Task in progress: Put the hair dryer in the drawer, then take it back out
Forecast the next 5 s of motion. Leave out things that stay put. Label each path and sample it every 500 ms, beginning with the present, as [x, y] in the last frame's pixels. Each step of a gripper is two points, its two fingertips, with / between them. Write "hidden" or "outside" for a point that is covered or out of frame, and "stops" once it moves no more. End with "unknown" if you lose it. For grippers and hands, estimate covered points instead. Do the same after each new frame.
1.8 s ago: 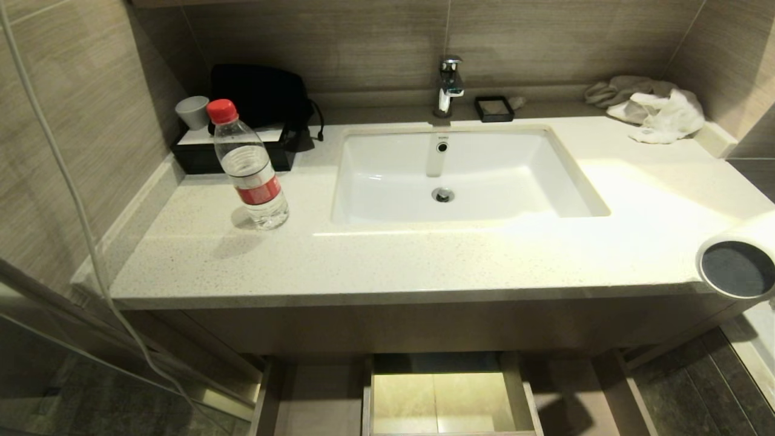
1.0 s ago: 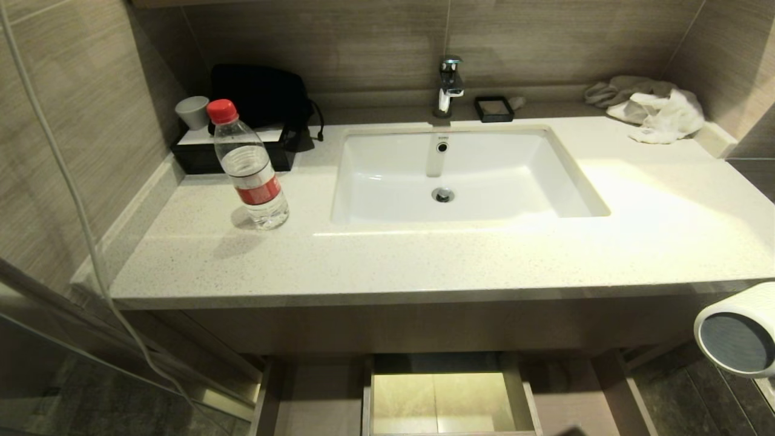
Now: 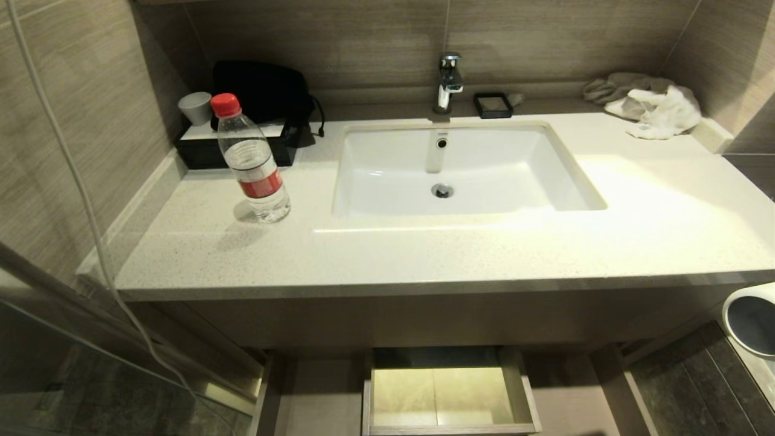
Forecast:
white hair dryer: [756, 321] [756, 329] [757, 337] [758, 342] [756, 341] [755, 347] [758, 362] stops
wooden drawer: [448, 409] [447, 402] [445, 394] [445, 387] [454, 383] [492, 383] [512, 383] [512, 383] [513, 383] [536, 386] [570, 393]

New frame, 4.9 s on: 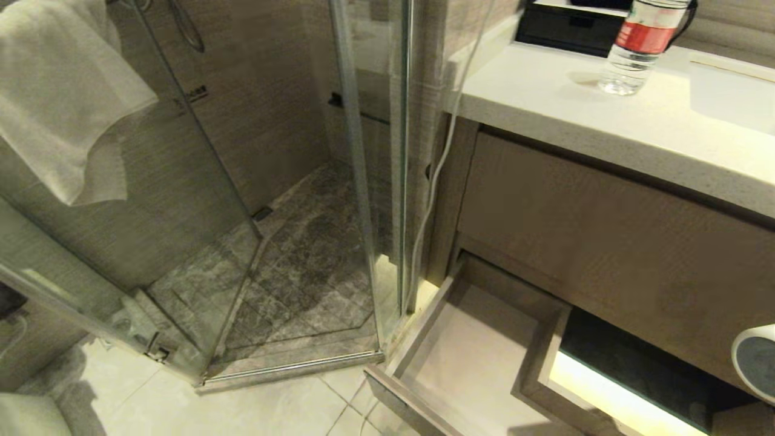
wooden drawer: [569, 392] [571, 394] [573, 395] [532, 387] [500, 380] [473, 375] [473, 375] [473, 375] [474, 374] [477, 372] [480, 369]

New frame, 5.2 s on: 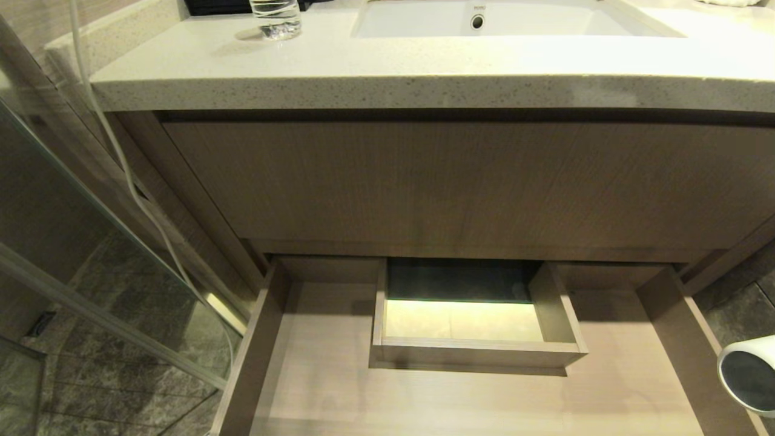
white hair dryer: [751, 373] [749, 373] [742, 341] [722, 322] [691, 325] [662, 331] [645, 333] [636, 336] [638, 345] [634, 349] [629, 353]
robot's right gripper: outside outside [765, 371]/outside [712, 324]/[736, 315] [662, 304]/[681, 297] [631, 310]/[647, 303] [620, 312]/[635, 306] [615, 314]/[630, 308] [616, 324]/[631, 319] [613, 326]/[627, 321] [608, 332]/[622, 327]

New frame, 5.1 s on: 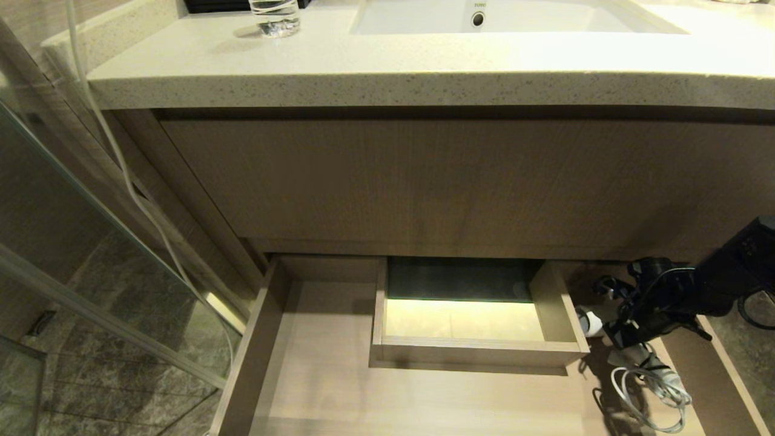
white hair dryer: [628, 354] [623, 357] [619, 360] [617, 358] [616, 357] [616, 357] [616, 357] [616, 357] [614, 352] [609, 340] [604, 327]
wooden drawer: [481, 368] [481, 368] [481, 368] [481, 368] [481, 368] [481, 368] [481, 368] [481, 368] [480, 364] [479, 354] [478, 344]
robot's right gripper: [608, 333]/[621, 328] [606, 335]/[619, 330] [598, 331]/[627, 320] [616, 305]/[643, 294] [711, 305]/[712, 304] outside outside outside outside outside [771, 420]/[773, 420]

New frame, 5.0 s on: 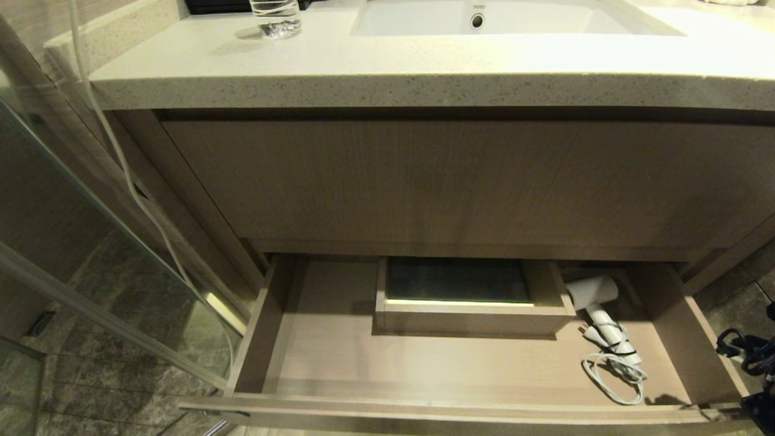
white hair dryer: [604, 327] [584, 284] hidden hidden hidden hidden hidden hidden hidden hidden hidden
wooden drawer: [478, 344] [476, 313] [474, 292] [472, 281] stops
robot's right gripper: [771, 420]/[773, 420] [724, 325]/[725, 325] [703, 296]/[704, 295] [696, 295]/[698, 294] [666, 283]/[667, 282] [608, 282]/[609, 281] [580, 309]/[579, 277] [546, 311]/[541, 262] [530, 292]/[526, 241] [538, 307]/[531, 253] [525, 298]/[518, 243]

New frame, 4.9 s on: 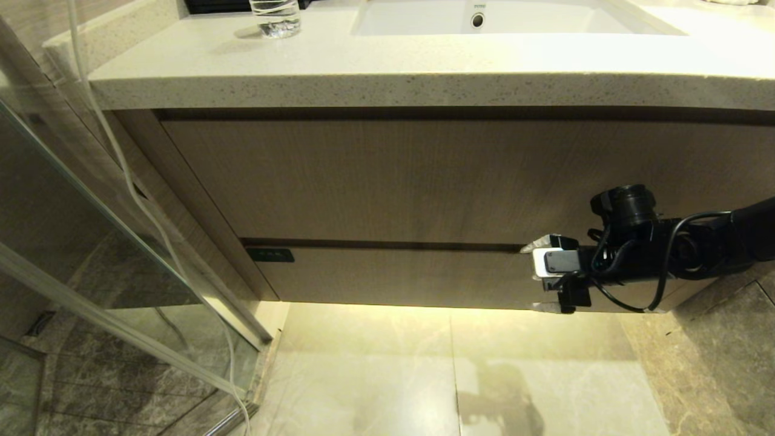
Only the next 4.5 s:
robot's right gripper: [528, 299]/[521, 244] [516, 297]/[509, 242] [510, 301]/[502, 247] [502, 295]/[499, 244] [494, 288]/[495, 238] [486, 281]/[492, 234] [486, 280]/[493, 234] [495, 306]/[498, 258] [498, 304]/[501, 256] [502, 307]/[506, 254]

